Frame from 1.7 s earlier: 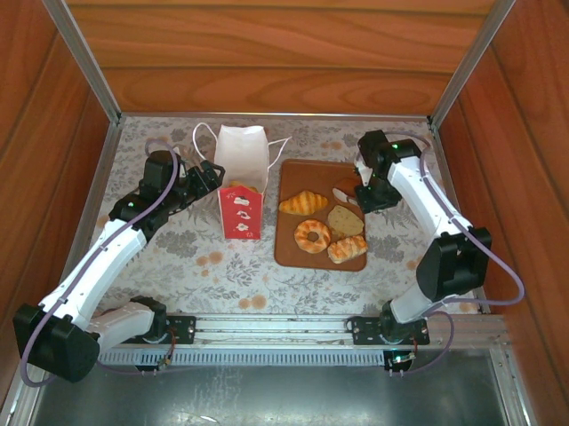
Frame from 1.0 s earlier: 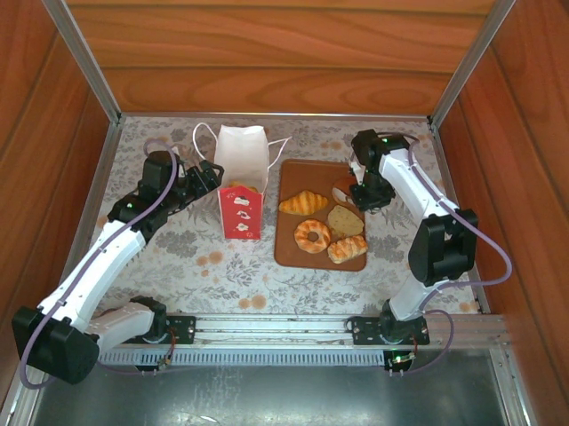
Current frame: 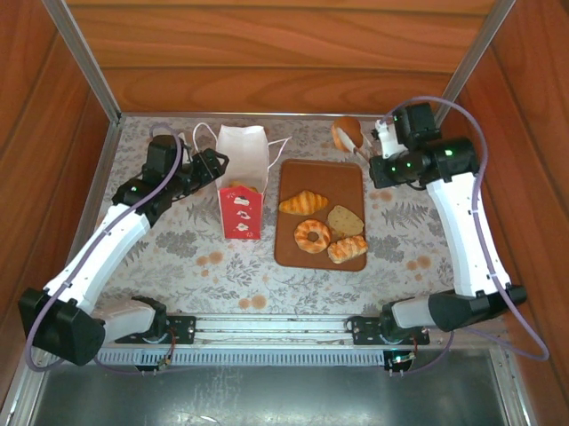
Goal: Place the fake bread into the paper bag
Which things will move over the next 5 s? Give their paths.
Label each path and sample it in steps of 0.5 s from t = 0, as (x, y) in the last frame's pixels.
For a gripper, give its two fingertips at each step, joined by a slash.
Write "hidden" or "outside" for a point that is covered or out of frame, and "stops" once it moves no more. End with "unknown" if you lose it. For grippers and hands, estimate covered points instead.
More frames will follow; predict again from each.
round brown bun: (347, 133) (309, 137) (272, 140) (247, 158) (244, 178) stops
robot's left gripper: (210, 170)/(228, 159) (217, 158)/(223, 154) (219, 156)/(221, 155) (218, 157)/(220, 156) (217, 159)/(220, 157) (207, 163)/(224, 152) (185, 166)/(205, 152) (176, 171)/(200, 154) (185, 170)/(209, 154) (205, 177)/(227, 162) (218, 182)/(238, 166)
robot's right gripper: (371, 175)/(382, 172) (333, 160)/(344, 154) (290, 177)/(300, 171) (290, 182)/(304, 172) (290, 177)/(305, 167) (301, 162)/(316, 152) (351, 166)/(368, 160) (368, 202)/(383, 195) (373, 205)/(384, 194) (371, 210)/(379, 197) (355, 213)/(360, 199)

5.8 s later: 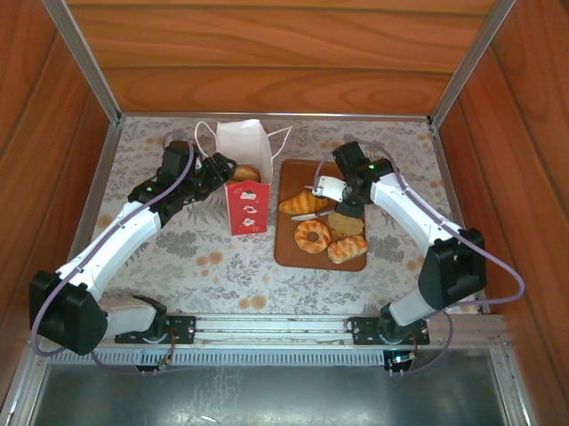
croissant: (303, 203) (311, 184) (319, 164) (327, 133) (335, 94) (277, 107) (254, 129) (253, 157) (251, 167) stops
red and white paper bag: (246, 177) (246, 177) (246, 177) (248, 175) (251, 173) (253, 171) (254, 170) (255, 170) (253, 170) (249, 170) (248, 170)
robot's left gripper: (218, 178)/(236, 164) (213, 176)/(232, 161) (211, 170)/(229, 156) (218, 161)/(226, 155) (227, 148)/(227, 148) (233, 144)/(233, 144) (232, 147)/(232, 147) (231, 147)/(231, 147) (229, 148)/(231, 146) (210, 147)/(224, 137) (185, 157)/(204, 142)
robot's right gripper: (344, 211)/(348, 197) (344, 206)/(348, 196) (357, 192)/(365, 183) (365, 181)/(376, 175) (365, 158)/(377, 156) (306, 154)/(315, 153) (279, 173)/(289, 174) (278, 186)/(292, 185) (278, 174)/(294, 172) (294, 150)/(309, 148) (346, 157)/(363, 156)

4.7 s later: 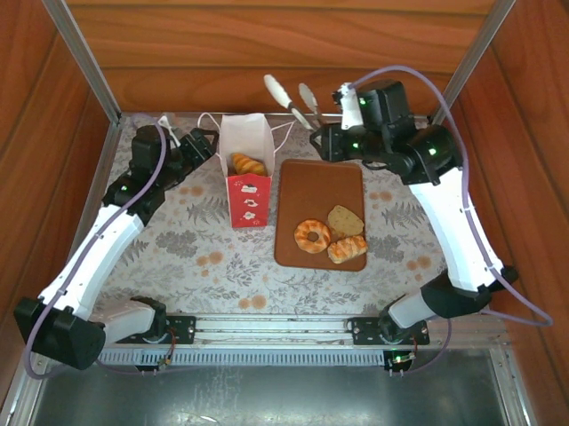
ring-shaped bread: (312, 236) (312, 236) (312, 236) (312, 236) (312, 236) (312, 236) (309, 236) (309, 229) (317, 204) (330, 177) (337, 165)
robot's left gripper: (200, 146)/(216, 133) (181, 164)/(201, 148) (181, 168)/(201, 152) (181, 171)/(201, 155) (180, 172)/(200, 156) (179, 172)/(199, 156) (179, 173)/(199, 156) (177, 172)/(198, 156) (176, 161)/(197, 145) (177, 158)/(197, 143) (187, 163)/(206, 147)
robot's right gripper: (313, 139)/(328, 137) (359, 181)/(376, 180) (356, 217)/(368, 215) (343, 236)/(354, 233) (345, 243)/(355, 240) (345, 247)/(356, 245) (336, 248)/(347, 245) (335, 241)/(344, 238) (345, 221)/(354, 219) (358, 203)/(367, 202) (363, 197)/(371, 197)

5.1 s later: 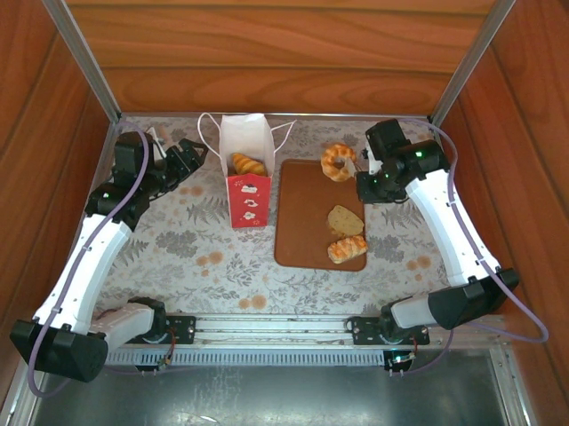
ring-shaped bread: (339, 162) (346, 154) (340, 112) (290, 122) (240, 131) (247, 155) (249, 170) stops
robot's left gripper: (187, 164)/(206, 148) (201, 160)/(221, 145) (212, 157)/(225, 149) (214, 155)/(219, 152) (216, 155)/(217, 154) (217, 155)/(217, 155) (217, 155)/(218, 155) (215, 157)/(222, 152) (205, 157)/(223, 145) (196, 158)/(219, 144) (194, 159)/(218, 145)
robot's right gripper: (364, 196)/(373, 196) (372, 193)/(381, 193) (372, 166)/(381, 166) (327, 141)/(335, 138) (290, 164)/(297, 158) (298, 179)/(304, 172) (295, 181)/(306, 170) (309, 166)/(320, 157) (376, 176)/(389, 173) (373, 233)/(385, 233) (369, 263)/(381, 264)

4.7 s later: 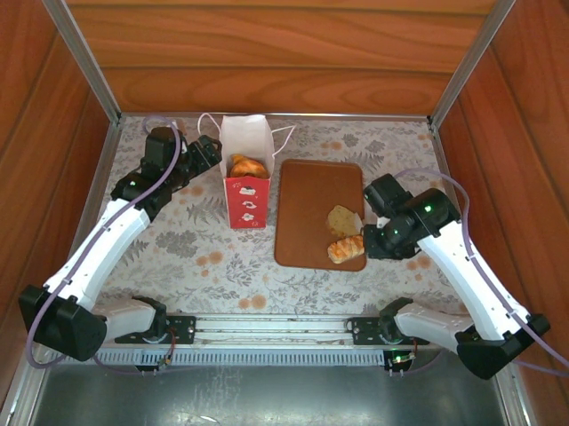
oblong striped pastry: (347, 249) (347, 249) (347, 249) (341, 244) (332, 237) (323, 233) (322, 232) (322, 227) (323, 188) (302, 126) (262, 114)
bread slice: (345, 221) (345, 221) (345, 221) (340, 215) (333, 208) (325, 201) stops
robot's left gripper: (196, 157)/(219, 143) (195, 158)/(218, 144) (194, 159)/(217, 145) (194, 159)/(217, 145) (194, 159)/(217, 145) (192, 159)/(215, 145) (189, 161)/(212, 147) (189, 162)/(212, 148) (188, 164)/(208, 152) (208, 165)/(225, 154) (215, 158)/(224, 153)
robot's right gripper: (370, 251)/(382, 251) (368, 268)/(380, 269) (368, 272)/(382, 275) (360, 270)/(374, 272) (350, 257)/(363, 259) (339, 243)/(352, 243) (336, 241)/(348, 240) (339, 240)/(350, 239) (347, 220)/(358, 219) (346, 163)/(357, 161) (289, 144)/(299, 140)

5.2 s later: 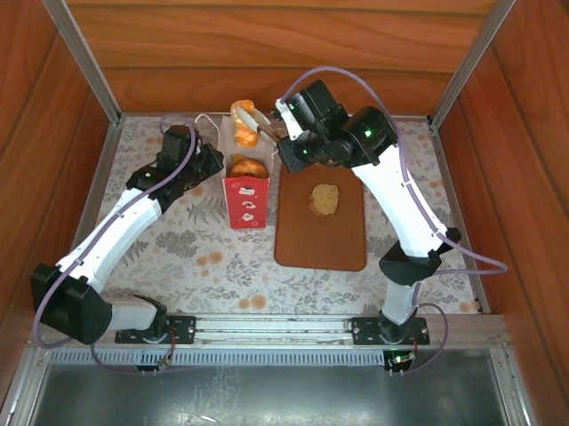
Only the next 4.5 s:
oblong striped pastry: (244, 123) (238, 145) (239, 155) (237, 158) stops
robot's left gripper: (217, 157)/(222, 154) (220, 156)/(222, 155) (221, 156)/(222, 155) (216, 156)/(224, 152) (202, 155)/(223, 145) (192, 162)/(216, 150) (188, 162)/(214, 150) (185, 165)/(210, 152) (184, 168)/(209, 155) (182, 168)/(207, 154)
robot's right gripper: (283, 154)/(293, 149) (269, 168)/(278, 165) (265, 169)/(279, 163) (273, 158)/(285, 153) (311, 137)/(324, 133) (370, 174)/(385, 173) (355, 223)/(367, 220) (343, 236)/(355, 232) (340, 239)/(354, 235) (336, 231)/(350, 227)

